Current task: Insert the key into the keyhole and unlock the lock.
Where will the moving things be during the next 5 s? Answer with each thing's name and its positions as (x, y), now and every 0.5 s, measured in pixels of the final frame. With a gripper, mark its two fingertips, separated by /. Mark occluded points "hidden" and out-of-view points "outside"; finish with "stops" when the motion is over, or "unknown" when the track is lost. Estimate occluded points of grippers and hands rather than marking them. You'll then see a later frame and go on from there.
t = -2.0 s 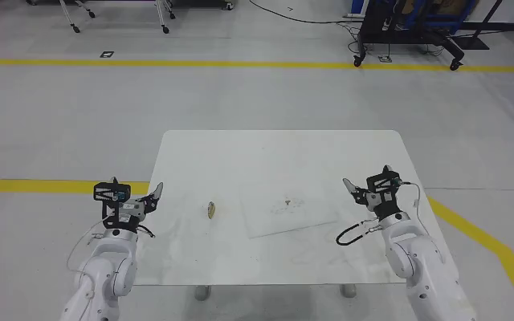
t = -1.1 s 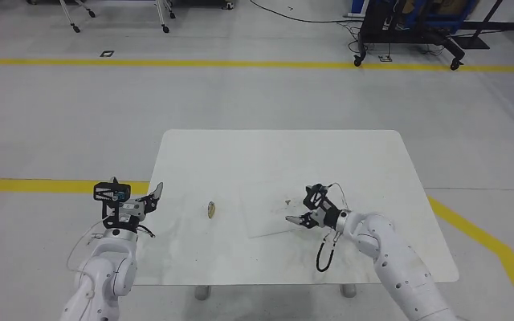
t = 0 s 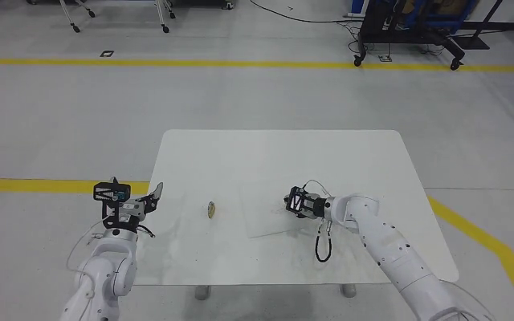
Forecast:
small metal key: (287, 201) (287, 200) (290, 199) (290, 199) (290, 199) (290, 199) (290, 199) (285, 193) (279, 185) (273, 177) (270, 176)
robot's left gripper: (116, 178)/(168, 184) (116, 178)/(168, 184) (116, 178)/(168, 184) (161, 172)/(208, 193) (218, 161)/(253, 197) (247, 169)/(273, 203) (248, 174)/(272, 208) (233, 162)/(267, 193) (232, 166)/(263, 197) (259, 170)/(263, 197) (261, 173)/(260, 184)
robot's right gripper: (284, 203)/(284, 201) (284, 201)/(284, 201) (287, 200)/(287, 199) (287, 200)/(287, 199) (287, 200)/(287, 199) (287, 200)/(287, 199) (287, 200)/(287, 199) (303, 177)/(303, 177) (297, 182)/(297, 182) (274, 171)/(274, 171) (272, 171)/(272, 170)

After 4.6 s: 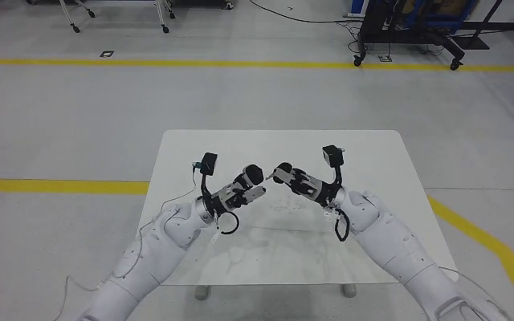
small metal key: (271, 176) (269, 176) (267, 176) (267, 176) (265, 178) (269, 193) (269, 193) (269, 193) (285, 185) (304, 175) (301, 175)
robot's left gripper: (261, 170)/(262, 193) (262, 173)/(261, 184) (265, 176)/(265, 183) (264, 176)/(264, 176) (259, 177)/(259, 177) (268, 192)/(268, 192) (268, 192)/(268, 192) (268, 191)/(268, 191) (253, 179)/(259, 193) (209, 189)/(238, 223) (197, 203)/(224, 220)
robot's right gripper: (274, 170)/(274, 170) (271, 171)/(271, 170) (266, 172)/(266, 172) (267, 173)/(267, 172) (275, 181)/(269, 169) (282, 203)/(284, 182) (270, 198)/(272, 190) (270, 192)/(270, 192) (283, 183)/(283, 183) (309, 175)/(309, 175) (305, 173)/(305, 173)

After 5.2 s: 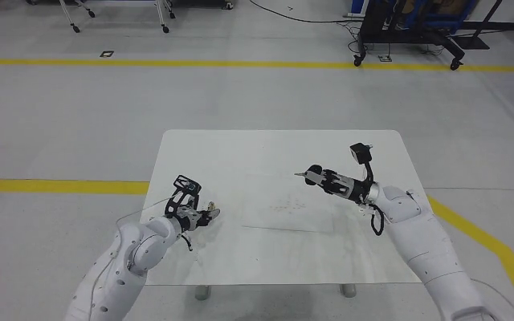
small metal key: (301, 174) (301, 174) (301, 174) (289, 174) (277, 173) (264, 173) (268, 167) (271, 184) (269, 199) (265, 203) (264, 204)
brass padlock: (211, 209) (215, 211) (216, 208) (227, 200) (238, 193) (249, 185) (248, 187) (251, 193) (253, 197) stops
robot's left gripper: (199, 200)/(223, 213) (215, 208)/(216, 209) (218, 201)/(218, 201) (228, 196)/(228, 196) (235, 191)/(235, 191) (251, 182)/(251, 182) (253, 182)/(253, 182) (255, 195)/(255, 195) (255, 196)/(255, 196) stops
robot's right gripper: (305, 173)/(305, 173) (305, 173)/(305, 173) (305, 173)/(305, 173) (299, 167)/(299, 167) (296, 162)/(296, 162) (267, 171)/(267, 171) (265, 170)/(266, 170) (281, 180)/(281, 179) (264, 205)/(264, 205) stops

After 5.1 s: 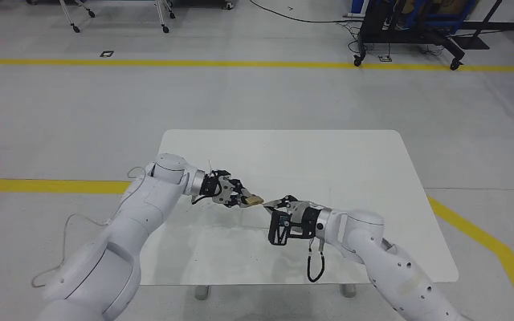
brass padlock: (251, 200) (252, 196) (251, 194) (251, 193) (249, 185) (252, 188) (254, 191) (255, 192) (256, 195) (256, 203) (257, 204)
robot's left gripper: (257, 199)/(257, 198) (256, 195)/(256, 194) (255, 193)/(255, 192) (254, 191)/(254, 191) (252, 184)/(252, 183) (255, 186)/(255, 186) (256, 191)/(256, 191) (256, 192)/(256, 192) (257, 194)/(257, 193) (259, 202)/(259, 201) (260, 204)/(260, 203)

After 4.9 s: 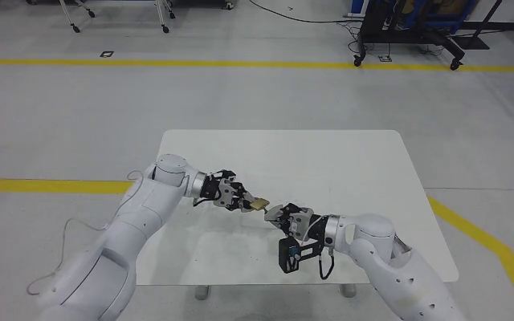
small metal key: (267, 212) (267, 209) (268, 205) (268, 202) (272, 200) (270, 201) (267, 204) (266, 208) (267, 215) (264, 212) (261, 209)
robot's left gripper: (260, 203)/(260, 203) (259, 204)/(259, 203) (264, 208)/(264, 208) (261, 210)/(261, 210) (259, 206)/(260, 206) (260, 218)/(260, 218) (258, 211)/(258, 211) (260, 206)/(260, 205) (261, 206)/(261, 206) (262, 203)/(262, 203) (263, 194)/(263, 193)
robot's right gripper: (264, 215)/(264, 215) (266, 211)/(266, 211) (277, 198)/(277, 198) (263, 204)/(263, 204) (271, 199)/(271, 199) (269, 199)/(269, 199) (261, 209)/(260, 209) (265, 208)/(265, 207) (261, 224)/(261, 223) (255, 221)/(255, 221) (258, 214)/(258, 213)

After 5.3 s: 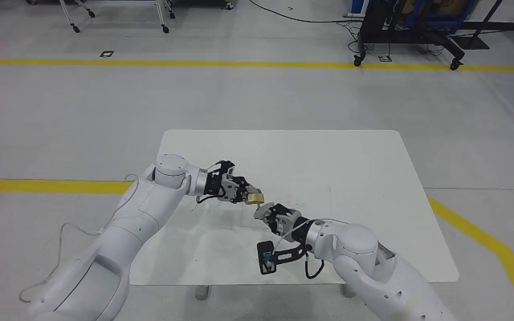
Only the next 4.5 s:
small metal key: (259, 208) (259, 205) (259, 205) (259, 205) (259, 204) (259, 203) (260, 202) (262, 201) (262, 200) (263, 192)
brass padlock: (255, 197) (256, 197) (256, 197) (255, 197) (255, 197) (255, 196) (255, 196) (256, 197) (256, 194) (255, 186)
robot's left gripper: (262, 194)/(262, 194) (263, 194)/(263, 194) (263, 194)/(263, 194) (263, 195)/(263, 194) (263, 195)/(263, 194) (263, 195)/(263, 194) (263, 195)/(263, 194) (263, 195)/(263, 194) (262, 192)/(262, 191) (260, 183)/(260, 182)
robot's right gripper: (256, 211)/(256, 211) (256, 209)/(256, 209) (255, 208)/(255, 208) (252, 207)/(252, 207) (253, 210)/(253, 210) (253, 207)/(253, 206) (258, 203)/(258, 202) (258, 208)/(258, 198) (260, 220)/(263, 191) (263, 232)/(268, 185)

